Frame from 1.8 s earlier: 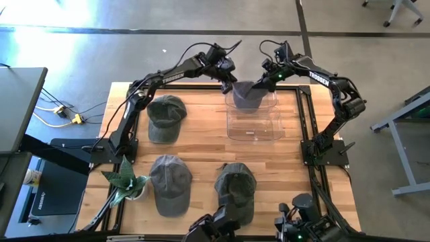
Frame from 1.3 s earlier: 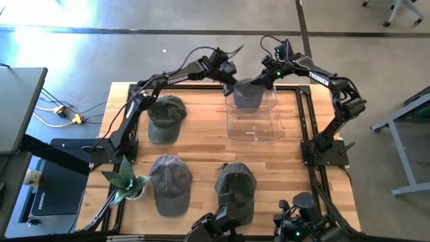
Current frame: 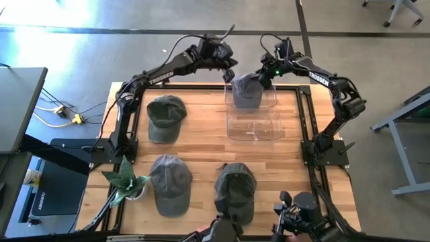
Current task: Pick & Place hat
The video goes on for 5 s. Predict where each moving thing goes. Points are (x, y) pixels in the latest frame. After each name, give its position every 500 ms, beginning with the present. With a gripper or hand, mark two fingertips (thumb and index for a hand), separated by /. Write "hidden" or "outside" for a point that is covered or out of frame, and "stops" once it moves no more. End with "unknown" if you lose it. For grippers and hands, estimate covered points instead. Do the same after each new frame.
hand on the right: (299, 236)/(286, 235) (308, 234)/(297, 231) outside outside (306, 239)/(295, 235) outside outside (302, 232)/(291, 231) (303, 235)/(292, 236) outside outside
robot's left gripper: (237, 63)/(237, 63) (230, 68)/(230, 68) (236, 75)/(236, 75) (245, 75)/(245, 75) (230, 71)/(230, 71) (236, 79)/(236, 79) (238, 78)/(238, 78) (228, 83)/(228, 83) (238, 87)/(238, 87) (236, 72)/(236, 72) (230, 80)/(230, 80)
robot's right gripper: (251, 79)/(252, 75) (260, 68)/(265, 63) (270, 81)/(275, 78) (261, 77)/(264, 75) (266, 73)/(270, 71) (268, 77)/(272, 75) (260, 76)/(263, 73) (253, 77)/(256, 74) (250, 81)/(250, 80) (250, 85)/(250, 84) (254, 82)/(254, 82)

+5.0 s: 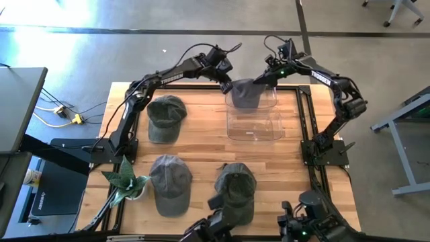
dark green baseball cap: (236, 193) (236, 193) (236, 193) (236, 193) (236, 193) (236, 193) (236, 193) (236, 193) (236, 193) (237, 192) (243, 187)
robot's left gripper: (230, 80)/(230, 80) (236, 82)/(236, 82) (238, 78)/(238, 78) (241, 80)/(241, 80) (237, 79)/(237, 79) (237, 78)/(237, 78) (221, 105)/(221, 105) (220, 142)/(220, 142) (213, 179)/(213, 179) (213, 176)/(213, 176) (241, 169)/(242, 180)
robot's right gripper: (254, 82)/(254, 82) (256, 83)/(256, 83) (256, 83)/(257, 81) (265, 75)/(269, 69) (268, 80)/(274, 74) (265, 73)/(272, 66) (254, 104)/(259, 96) (260, 163)/(260, 152) (253, 183)/(253, 171) (244, 182)/(244, 179) (254, 182)/(253, 182)

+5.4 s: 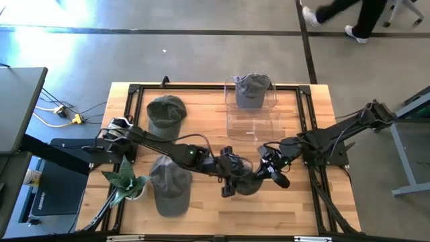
dark green baseball cap: (246, 179) (249, 194) (247, 200) (240, 206) (248, 205) (251, 205) (252, 206) (253, 208) (254, 209) (254, 213) (255, 216)
robot's left gripper: (243, 168)/(245, 183) (238, 197)/(237, 200) (239, 204)/(239, 204) (239, 202)/(239, 202) (237, 197)/(237, 197) (246, 188)/(242, 201) (255, 193)/(252, 206) (257, 189)/(255, 202) (252, 196)/(250, 206) (244, 207)/(238, 214) (240, 214)/(238, 217)
robot's right gripper: (253, 179)/(253, 179) (261, 182)/(261, 182) (273, 200)/(267, 193) (265, 208)/(254, 198) (273, 213)/(272, 212) (267, 206)/(267, 206) (266, 206)/(266, 205) (266, 206)/(266, 206) (266, 206)/(266, 206) (267, 206)/(267, 206) (273, 212)/(273, 212)

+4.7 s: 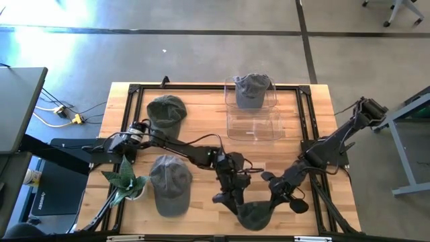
dark green baseball cap: (255, 214) (254, 215) (253, 213) (253, 212) (253, 210) (252, 208) (251, 206) (250, 205) (252, 203) (249, 202) (248, 203)
robot's left gripper: (243, 209)/(237, 215) (240, 212)/(238, 214) (241, 199)/(238, 204) (251, 202)/(248, 213) (245, 205)/(243, 212) (239, 210)/(239, 210) (241, 206)/(241, 206) (240, 206)/(240, 207) (240, 206)/(239, 208) (237, 193)/(232, 202) (230, 192)/(227, 199)
robot's right gripper: (270, 209)/(270, 208) (272, 211)/(272, 211) (270, 209)/(270, 209) (266, 204)/(266, 204) (265, 202)/(265, 202) (274, 208)/(274, 208) (270, 205)/(266, 199) (276, 208)/(268, 200) (276, 205)/(276, 205) (270, 200)/(270, 200) (273, 201)/(272, 201)

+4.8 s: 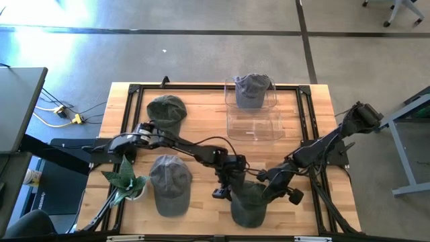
dark green baseball cap: (249, 203) (247, 204) (247, 206) (247, 207) (247, 209) (248, 210) (248, 211) (248, 215) (246, 218) (244, 219) (242, 220)
robot's left gripper: (235, 193)/(231, 201) (221, 189)/(218, 194) (229, 192)/(227, 197) (239, 182)/(238, 187) (244, 186)/(244, 190) (248, 190)/(244, 196) (254, 182)/(250, 188) (252, 194)/(247, 201) (249, 194)/(245, 201) (247, 196)/(243, 202) (245, 205)/(238, 211)
robot's right gripper: (272, 201)/(271, 201) (269, 199)/(267, 197) (267, 203)/(263, 196) (263, 192)/(260, 185) (262, 196)/(260, 190) (261, 195)/(257, 191) (261, 196)/(258, 192) (261, 195)/(257, 192) (263, 199)/(259, 194) (256, 205)/(253, 199) (253, 205)/(252, 205)

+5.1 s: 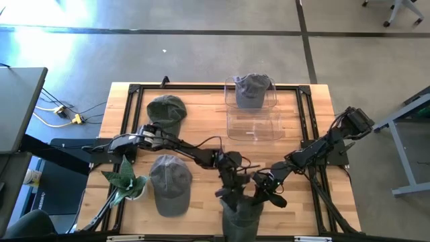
dark green baseball cap: (242, 220) (247, 216) (247, 214) (245, 209) (245, 210) (242, 209) (247, 200) (252, 190) (257, 172) (260, 145) (257, 123)
robot's left gripper: (242, 208)/(236, 213) (238, 210)/(236, 211) (239, 206)/(238, 206) (237, 205)/(237, 205) (237, 207)/(237, 207) (239, 206)/(239, 206) (240, 203)/(240, 203) (247, 174)/(246, 175) (246, 149)/(246, 154) (230, 139)/(231, 148) (229, 139)/(230, 148)
robot's right gripper: (253, 205)/(253, 205) (258, 206)/(258, 205) (265, 212)/(259, 205) (270, 215)/(269, 214) (265, 213)/(261, 209) (258, 208)/(253, 204) (255, 207)/(255, 207) (260, 192)/(260, 192) (261, 173)/(261, 173) (265, 143)/(265, 143) (259, 121)/(259, 121)

